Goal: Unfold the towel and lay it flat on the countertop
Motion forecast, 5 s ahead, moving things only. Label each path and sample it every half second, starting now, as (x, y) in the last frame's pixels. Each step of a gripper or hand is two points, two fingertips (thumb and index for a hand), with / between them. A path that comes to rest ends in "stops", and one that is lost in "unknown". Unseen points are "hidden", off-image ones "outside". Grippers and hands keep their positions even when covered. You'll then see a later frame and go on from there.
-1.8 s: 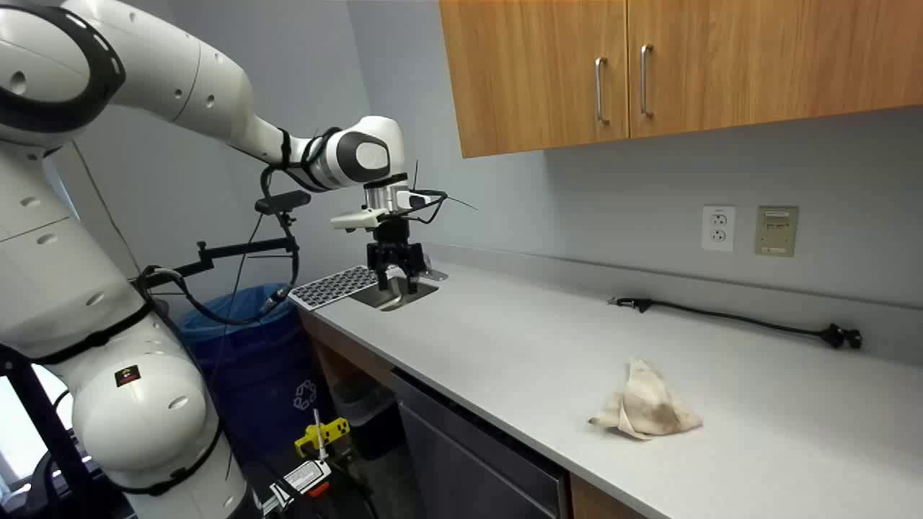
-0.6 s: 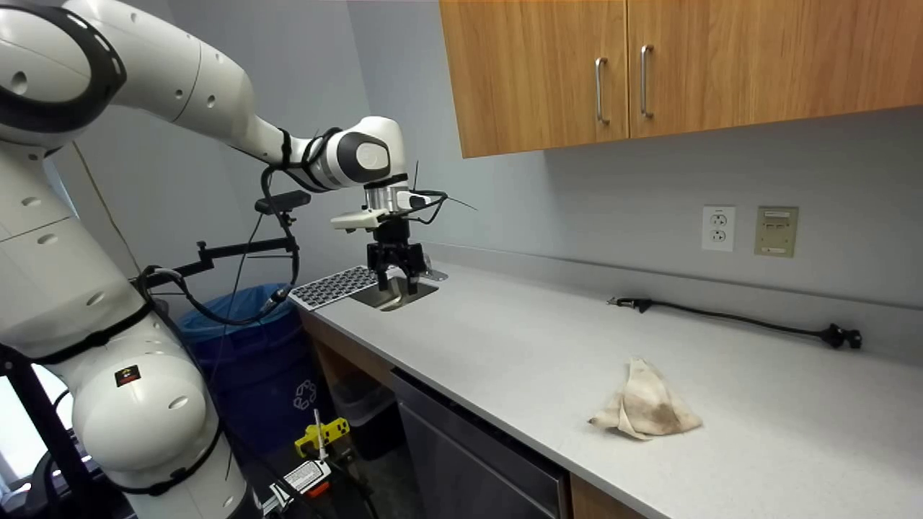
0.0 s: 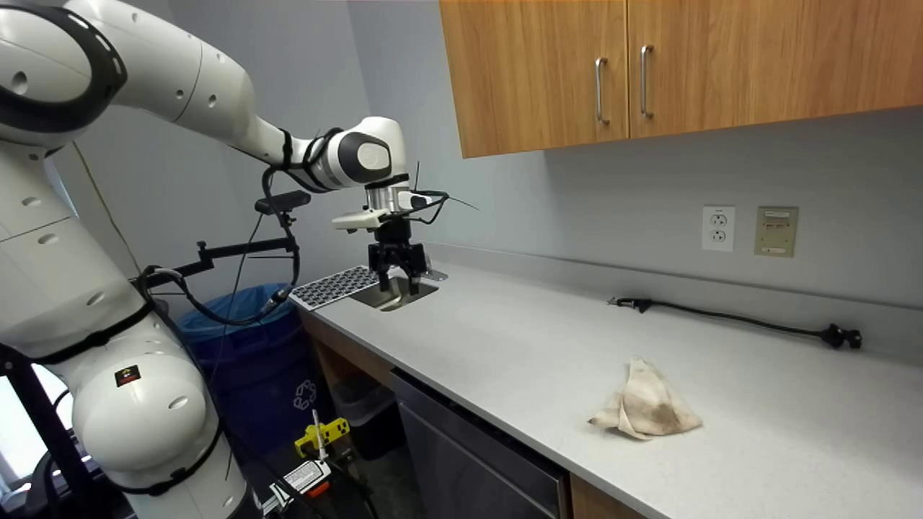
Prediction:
operator's hand: outside outside outside outside outside (6, 438)/(42, 444) outside outside outside outside (3, 422)/(22, 414)
gripper: (415, 294)/(388, 291) (428, 295)/(400, 292) (462, 301)/(434, 296) (490, 299)/(462, 292) (490, 299)/(462, 292) (526, 326)/(495, 314) (569, 341)/(533, 324) (572, 342)/(536, 325) (589, 352)/(551, 336) (591, 355)/(552, 340) (599, 362)/(560, 348)

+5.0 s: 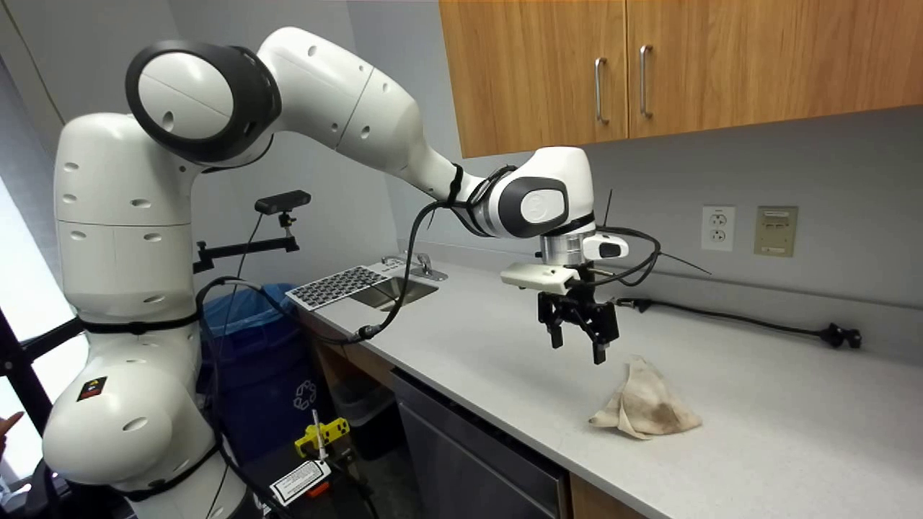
stained beige towel: (645, 405) (645, 405) (645, 405) (645, 405) (645, 405) (645, 408) (643, 411) (644, 410) (641, 399) (637, 389) (608, 366)
operator's hand: (3, 422)/(22, 414) (3, 429)/(32, 425) (14, 441)/(40, 443) (12, 453)/(39, 456) (6, 460)/(38, 454) (3, 462)/(37, 454) (3, 454)/(37, 449) (4, 443)/(36, 443) outside outside outside
gripper: (599, 362)/(560, 348) (626, 374)/(582, 367) (638, 386)/(592, 379) (653, 394)/(607, 387) (661, 405)/(614, 397) (668, 417)/(621, 409) (670, 422)/(627, 414) (670, 416)/(639, 413) (657, 410)/(654, 410) (656, 386)/(655, 386) (618, 334)/(617, 335)

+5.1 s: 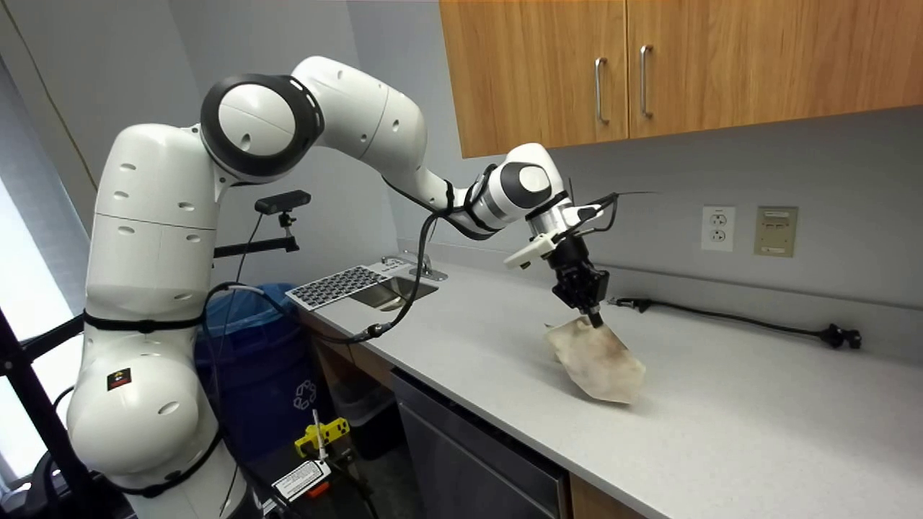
stained beige towel: (597, 359) (528, 338) (508, 340) (488, 329) (468, 324) (488, 333) (509, 365) (527, 397) (541, 406) (555, 416) (558, 418)
gripper: (601, 326)/(600, 326) (535, 297)/(534, 297) (509, 280)/(508, 280) (492, 274)/(491, 275) (468, 268)/(467, 269) (476, 268)/(475, 268) (542, 344)/(541, 344) (577, 390)/(577, 390) (611, 396)/(610, 395) (626, 401)/(606, 401) (636, 398)/(605, 401)

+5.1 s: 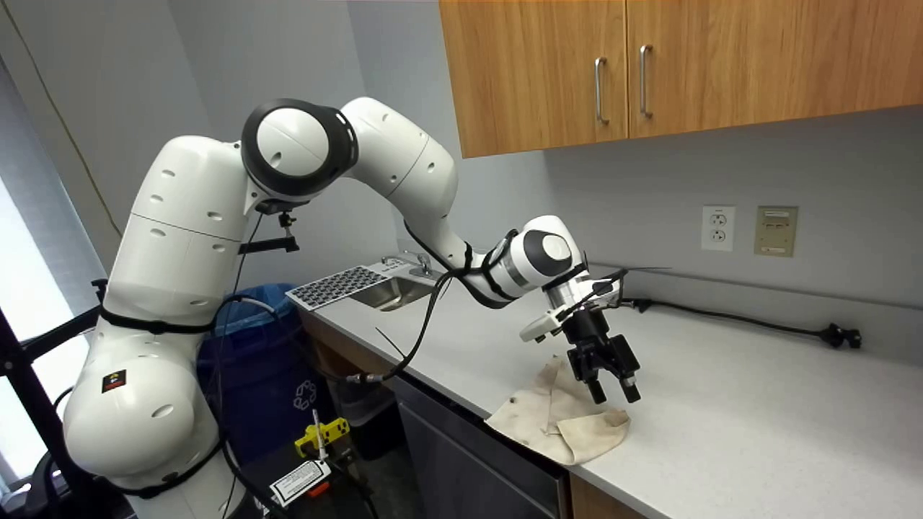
gripper: (635, 399)/(604, 402) (596, 412)/(567, 410) (589, 424)/(560, 420) (599, 426)/(570, 422) (594, 435)/(564, 431) (572, 443)/(543, 440) (584, 439)/(556, 438) (586, 437)/(558, 436) (587, 438)/(559, 436) (594, 431)/(567, 430) (585, 414)/(559, 413)

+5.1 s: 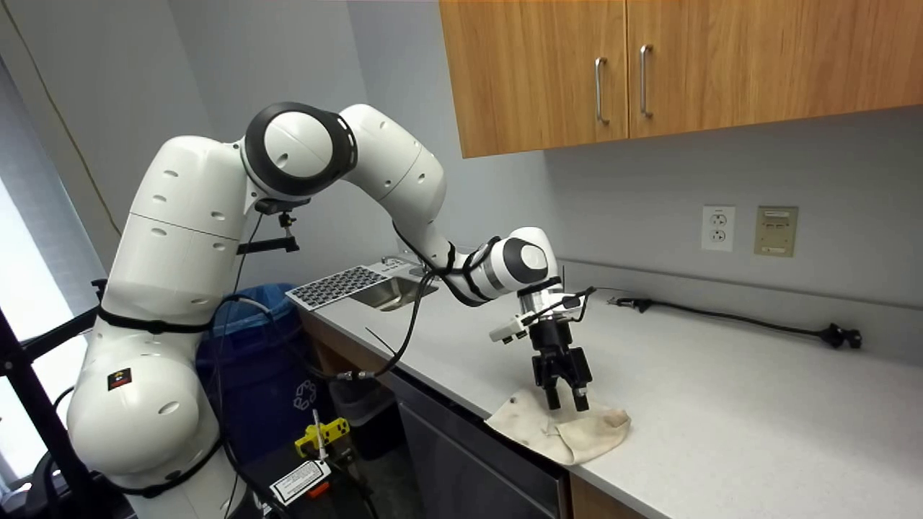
gripper: (584, 410)/(558, 409) (586, 421)/(560, 419) (592, 426)/(566, 424) (599, 433)/(575, 429) (604, 441)/(580, 437) (606, 441)/(583, 437) (605, 441)/(582, 437) (602, 447)/(578, 443) (603, 447)/(578, 443) (609, 437)/(584, 434) (602, 444)/(580, 440)

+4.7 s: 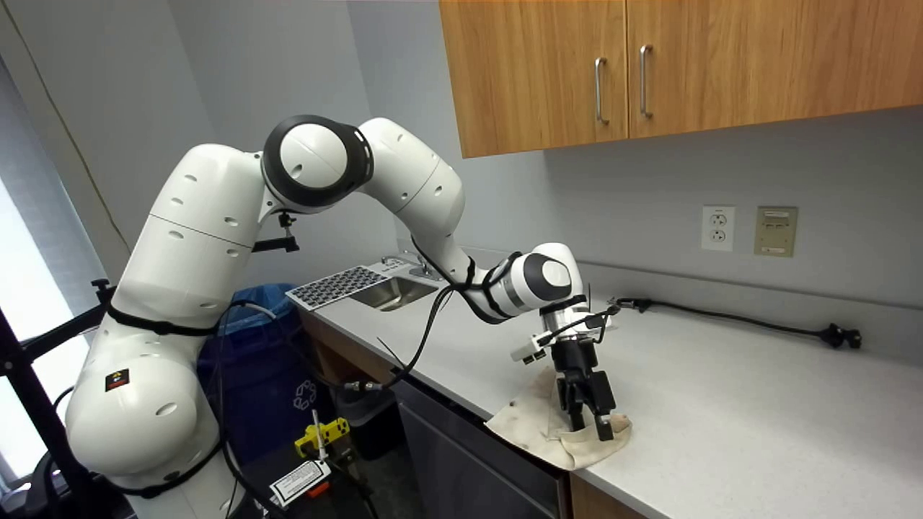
stained beige towel: (557, 427) (557, 428) (558, 428) (562, 420) (573, 426) (586, 441) stops
gripper: (607, 439)/(583, 436) (596, 445)/(581, 443) (589, 446)/(588, 446) (599, 447)/(598, 447) (648, 444)/(647, 444) (651, 444)/(639, 449) (627, 427)/(605, 429) (637, 426)/(601, 420) (626, 425)/(587, 417) (623, 439)/(585, 428) (650, 455)/(606, 441)

